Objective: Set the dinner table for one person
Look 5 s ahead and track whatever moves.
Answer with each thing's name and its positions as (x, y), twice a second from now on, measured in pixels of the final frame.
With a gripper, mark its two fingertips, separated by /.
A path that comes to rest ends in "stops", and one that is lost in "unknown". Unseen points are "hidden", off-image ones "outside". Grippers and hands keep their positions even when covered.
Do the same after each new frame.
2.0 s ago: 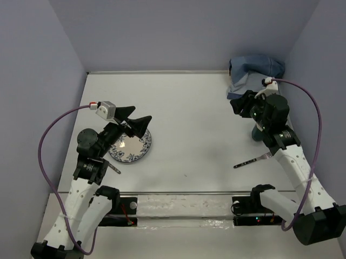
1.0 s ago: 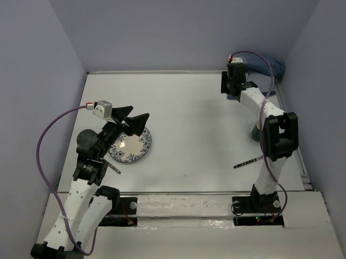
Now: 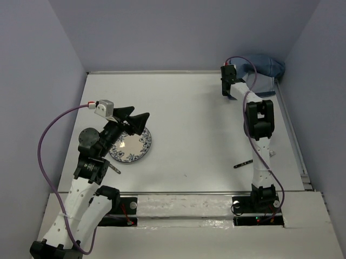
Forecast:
blue and beige striped cloth placemat: (255, 76) (256, 76) (221, 103) (212, 112) (213, 112) (215, 112) (192, 111) (176, 112) (176, 99) (178, 58) (187, 101)
robot's left gripper: (134, 107)/(149, 113) (133, 109)/(146, 111) (146, 114)/(158, 111) (154, 114)/(167, 109) (168, 114)/(180, 109) (177, 110)/(183, 107) (170, 91)/(170, 91) (146, 81)/(146, 81) (144, 56)/(144, 56) (138, 33)/(138, 33) (140, 116)/(148, 112)
robot's right gripper: (231, 94)/(231, 94) (232, 78)/(232, 78) (201, 101)/(201, 101) (205, 144)/(205, 144) (213, 145)/(213, 145) (217, 142)/(217, 142) (213, 137)/(213, 137) (218, 125)/(218, 125) (225, 82)/(225, 82) (229, 46)/(229, 46) (229, 117)/(229, 117)

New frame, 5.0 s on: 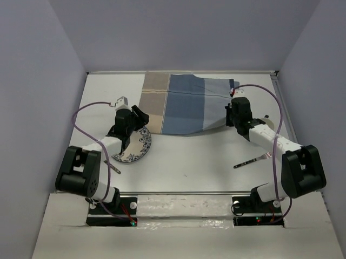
blue and beige striped cloth placemat: (187, 104) (191, 108) (191, 108) (191, 108) (191, 108) (191, 108) (191, 109) (190, 113) (182, 123) stops
blue floral plate: (129, 142) (129, 142) (129, 142) (124, 141) (109, 130) stops
robot's left gripper: (140, 118)/(148, 114) (135, 124)/(142, 121) (124, 119)/(130, 116) (118, 111)/(126, 108) (122, 114)/(130, 111) (118, 109)/(127, 107) (116, 110)/(124, 108) (115, 110)/(124, 108) (114, 109)/(122, 108) stops
robot's right gripper: (230, 117)/(230, 117) (218, 121)/(229, 121) (165, 134)/(166, 134) (144, 151)/(145, 150) (133, 143)/(137, 141) (144, 136)/(148, 130) (149, 132)/(150, 131) (152, 138)/(152, 138) (147, 158)/(147, 158) (143, 153)/(143, 153) (136, 146)/(142, 143)

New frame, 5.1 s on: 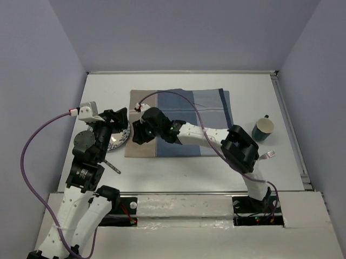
blue floral plate: (109, 131) (109, 131) (109, 131) (108, 132) (105, 133) (104, 134) (114, 125) (145, 104) (176, 112) (174, 120) (174, 123)
robot's left gripper: (112, 109)/(125, 108) (105, 109)/(124, 108) (106, 109)/(125, 108) (106, 108)/(125, 108) (106, 108)/(125, 108) (106, 108)/(125, 108) (101, 106)/(120, 106) (104, 107)/(123, 107) (108, 109)/(127, 109) stops
robot's right gripper: (134, 139)/(139, 136) (128, 128)/(132, 127) (127, 131)/(131, 130) (125, 132)/(128, 132) (125, 132)/(125, 132) (124, 132)/(124, 132) (130, 125)/(130, 125) (169, 108)/(169, 108) (195, 116)/(195, 116) (192, 124)/(192, 124) (190, 121)/(194, 126)

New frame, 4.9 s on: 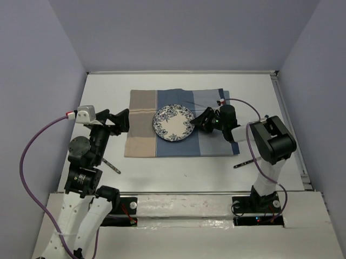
dark green mug: (263, 129) (263, 129) (263, 129) (263, 129) (263, 128) (250, 104) (218, 100) (218, 95) stops
robot's left gripper: (108, 109)/(127, 109) (108, 109)/(127, 110) (117, 111)/(136, 114) (117, 111)/(136, 115) (117, 111)/(136, 115) (117, 111)/(136, 115) (115, 110)/(134, 113) (113, 110)/(133, 112) (113, 109)/(132, 111) (126, 108)/(143, 111) (178, 130)/(191, 139)
robot's right gripper: (190, 122)/(193, 126) (203, 112)/(211, 115) (257, 104)/(267, 109) (257, 115)/(264, 118) (260, 120)/(260, 120) (246, 98)/(246, 98) (214, 95)/(214, 95) (212, 91)/(212, 91) (209, 91)/(216, 89) (213, 85)/(224, 84) (246, 89)/(256, 86)

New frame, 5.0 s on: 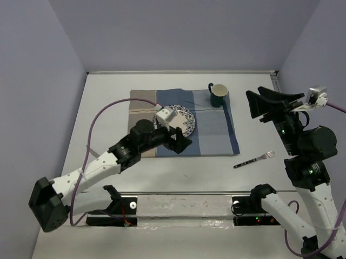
dark-handled fork: (255, 160) (255, 160) (255, 160) (256, 159) (256, 159) (256, 157) (240, 125) (159, 104) (144, 121) stops
robot's left gripper: (178, 130)/(191, 139) (238, 153)/(248, 169) (241, 150)/(249, 165) (242, 149)/(247, 160) (244, 154)/(249, 167) (248, 160)/(248, 160) (235, 134)/(235, 134) (153, 114)/(153, 114) (144, 128)/(145, 128) (145, 130)/(145, 130) (137, 129)/(151, 127)
robot's right gripper: (246, 89)/(256, 86) (260, 112)/(268, 109) (269, 114)/(277, 113) (256, 111)/(264, 110) (253, 109)/(260, 108) (253, 109)/(260, 108) (259, 110)/(267, 109) (227, 122)/(237, 120) (226, 122)/(235, 120) (223, 123)/(232, 121) (218, 124)/(228, 122)

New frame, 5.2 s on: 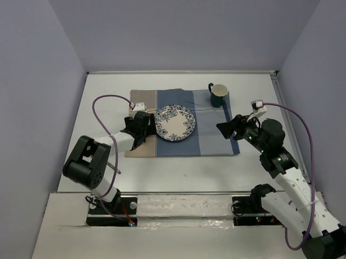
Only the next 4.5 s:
dark-handled knife: (103, 160) (103, 160) (103, 160) (103, 160) (106, 158) (130, 146) (187, 114) (202, 112) (204, 117) (204, 118)
robot's left gripper: (136, 128)/(152, 126) (112, 94)/(132, 90) (86, 98)/(109, 93) (88, 102)/(111, 99) (91, 103)/(114, 100) (87, 105)/(110, 100) (90, 104)/(112, 101) (94, 103)/(116, 101) stops
robot's right gripper: (216, 124)/(225, 123) (171, 143)/(178, 138) (119, 161)/(123, 152) (112, 173)/(116, 163) (116, 166)/(116, 166) (131, 142)/(131, 142) (199, 115)/(199, 115) (207, 124)/(207, 124) (207, 129)/(207, 129) (205, 130)/(211, 130)

